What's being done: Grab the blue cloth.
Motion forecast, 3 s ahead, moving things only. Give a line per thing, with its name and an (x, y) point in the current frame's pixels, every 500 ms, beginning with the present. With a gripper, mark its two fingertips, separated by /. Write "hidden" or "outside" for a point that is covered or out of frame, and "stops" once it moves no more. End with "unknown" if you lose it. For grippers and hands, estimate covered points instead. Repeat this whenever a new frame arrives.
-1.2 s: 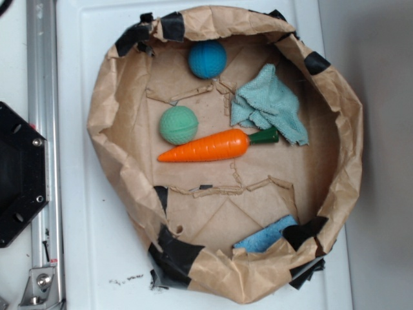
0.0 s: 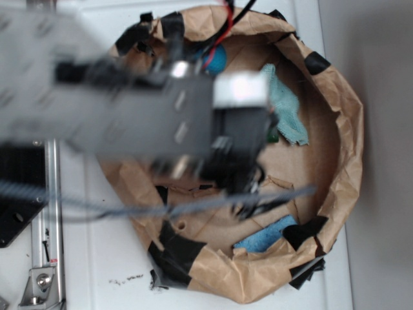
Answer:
orange toy carrot: (217, 145) (217, 145) (217, 145) (217, 145) (217, 145) (217, 145) (202, 149)
black robot gripper: (236, 178)/(236, 103) (254, 153)/(258, 91) (267, 138)/(272, 83) (282, 131)/(279, 79) (289, 127)/(283, 80) (282, 123)/(279, 84) (261, 131)/(261, 98)

